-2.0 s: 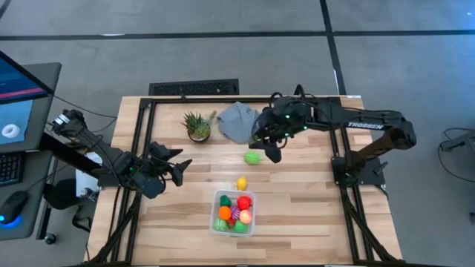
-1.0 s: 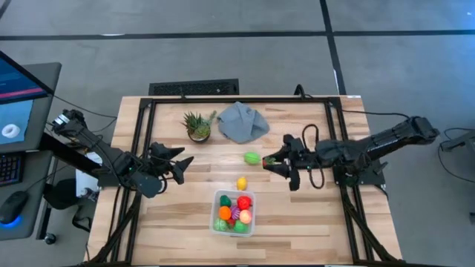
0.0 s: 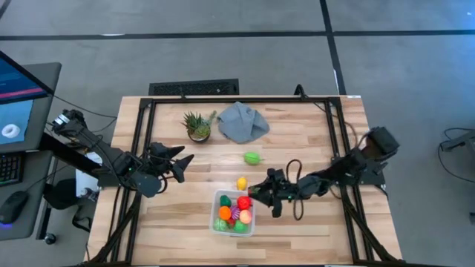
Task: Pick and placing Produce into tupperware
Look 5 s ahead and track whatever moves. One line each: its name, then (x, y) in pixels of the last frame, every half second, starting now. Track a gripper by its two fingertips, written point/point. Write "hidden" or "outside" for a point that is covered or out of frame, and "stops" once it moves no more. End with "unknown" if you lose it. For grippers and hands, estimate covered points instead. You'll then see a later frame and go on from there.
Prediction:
red toy strawberry: (253, 191) (241, 202) (236, 206) (237, 206) (236, 204) stops
robot's right gripper: (249, 194)/(249, 189) (234, 210)/(234, 204) (233, 210)/(234, 205) (233, 211)/(234, 205) (233, 211)/(234, 204) (235, 205)/(236, 197) (255, 173)/(260, 164) (257, 165)/(259, 154) (257, 160)/(260, 147) (253, 161)/(254, 148) (249, 159)/(250, 146)

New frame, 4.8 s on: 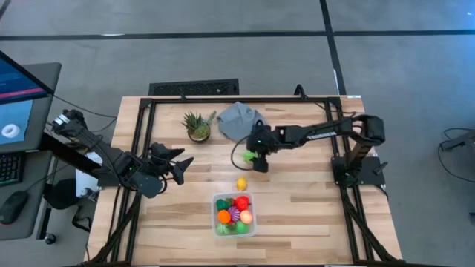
light green oval toy fruit: (251, 156) (252, 157) (253, 157) (253, 157) (253, 157) (253, 157) (253, 157) (253, 158) (254, 166) (254, 186) (254, 202)
robot's right gripper: (250, 160)/(252, 147) (251, 163)/(252, 149) (254, 162)/(255, 149) (256, 163)/(256, 151) (254, 162)/(255, 150) (254, 161)/(255, 151) (254, 161)/(255, 151) (251, 158)/(253, 148) (252, 173)/(253, 162) (252, 195)/(252, 184) (254, 211)/(253, 198)

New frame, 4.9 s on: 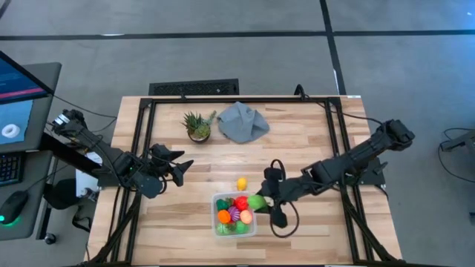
light green oval toy fruit: (256, 202) (244, 204) (238, 204) (237, 205) (236, 209) (234, 210) (233, 211) (232, 211) (236, 212) stops
robot's left gripper: (185, 152)/(193, 160) (185, 153)/(193, 162) (186, 158)/(193, 169) (186, 159)/(193, 169) (187, 161)/(194, 171) (190, 166)/(198, 177) stops
robot's right gripper: (255, 210)/(254, 198) (240, 211)/(242, 199) (232, 212)/(235, 202) (234, 211)/(238, 201) (231, 218)/(235, 207) (231, 217)/(235, 206) (231, 217)/(234, 206) (230, 217)/(235, 203) (232, 216)/(236, 202) (247, 184)/(253, 171) (261, 176)/(258, 163)

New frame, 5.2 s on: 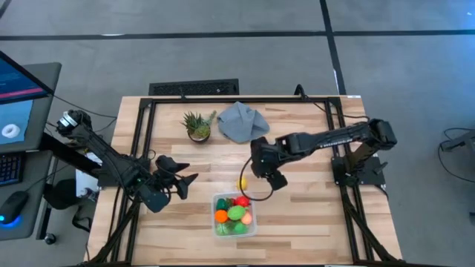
robot's right gripper: (262, 177)/(257, 165) (256, 178)/(247, 168) (250, 181)/(240, 173) (248, 184)/(238, 177) (248, 184)/(238, 177) (247, 182)/(237, 174) (249, 186)/(234, 178) stops

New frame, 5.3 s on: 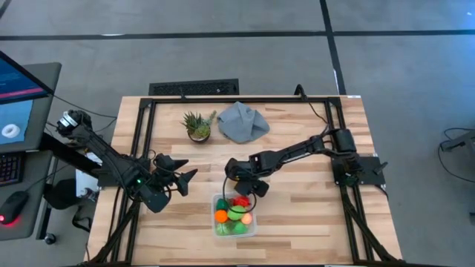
yellow toy lemon: (238, 177) hidden hidden hidden hidden hidden (245, 173) (244, 172) (243, 170) (242, 167) (238, 173)
robot's right gripper: (246, 186)/(235, 177) (244, 179)/(237, 168) (245, 179)/(238, 170) (246, 178)/(240, 170) (248, 176)/(243, 166) (248, 177)/(244, 167) (248, 179)/(245, 169) (247, 179)/(244, 170) (244, 177)/(243, 168) (240, 171)/(238, 162) (234, 162)/(232, 153)

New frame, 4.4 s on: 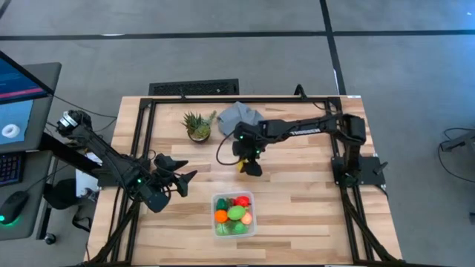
yellow toy lemon: (243, 165) (239, 172) (235, 179) (232, 185) (232, 191) (226, 202) (224, 204) (225, 200) (226, 199) stops
robot's left gripper: (188, 162)/(197, 170) (188, 162)/(197, 171) (189, 166)/(197, 175) (190, 169)/(197, 179) (190, 171)/(197, 181) (193, 179)/(197, 193) stops
robot's right gripper: (241, 172)/(239, 163) (235, 163)/(232, 154) (231, 173)/(229, 163) (230, 193)/(229, 183) (228, 199)/(227, 188) (223, 211)/(224, 200) (218, 211)/(220, 201) (220, 204)/(223, 194) (221, 204)/(224, 194) (222, 207)/(225, 197) (221, 209)/(223, 198)

